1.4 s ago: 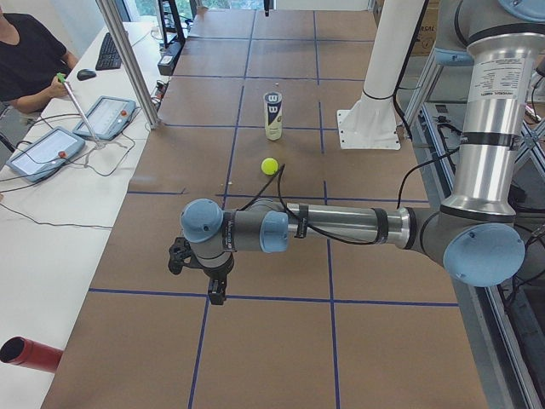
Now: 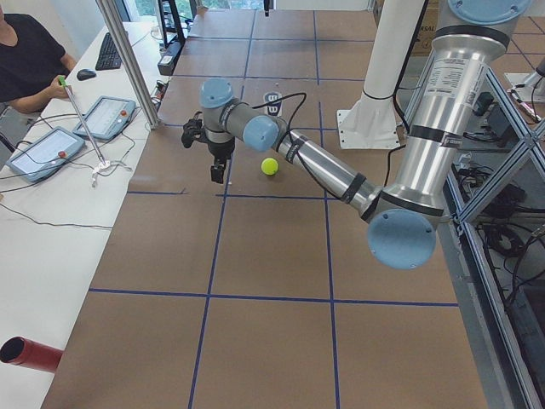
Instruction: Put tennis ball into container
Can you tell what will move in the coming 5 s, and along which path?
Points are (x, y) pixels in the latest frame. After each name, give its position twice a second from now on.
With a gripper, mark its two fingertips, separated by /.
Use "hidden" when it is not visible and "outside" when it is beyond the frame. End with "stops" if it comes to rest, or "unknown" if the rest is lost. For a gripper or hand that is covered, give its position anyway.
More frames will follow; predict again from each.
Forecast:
yellow tennis ball: (269, 166) (269, 166) (269, 166) (269, 166) (269, 166) (269, 166) (269, 166) (269, 166) (269, 153) (269, 119) (270, 89)
robot's left gripper: (221, 183)/(228, 161) (237, 160)/(242, 142) (254, 162)/(256, 145) (261, 167)/(263, 151) (265, 171)/(267, 156) (267, 173)/(269, 158) (268, 174)/(270, 158) (269, 174)/(271, 159) (268, 166)/(270, 155) (263, 132)/(263, 122) (271, 96)/(270, 86)

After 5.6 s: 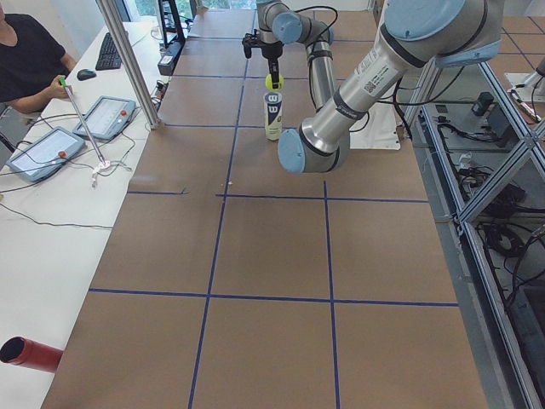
yellow tennis ball: (274, 82) (271, 85) (268, 88) (271, 89) (272, 96) (273, 101) stops
robot's left gripper: (276, 89)/(274, 79) (271, 94)/(270, 85) (269, 95)/(268, 86) (271, 96)/(270, 87) (274, 97)/(273, 84) (275, 96)/(274, 81) (264, 106)/(267, 91) (221, 148)/(229, 131) (204, 226)/(214, 203) (222, 281)/(230, 252) (233, 304)/(240, 273)

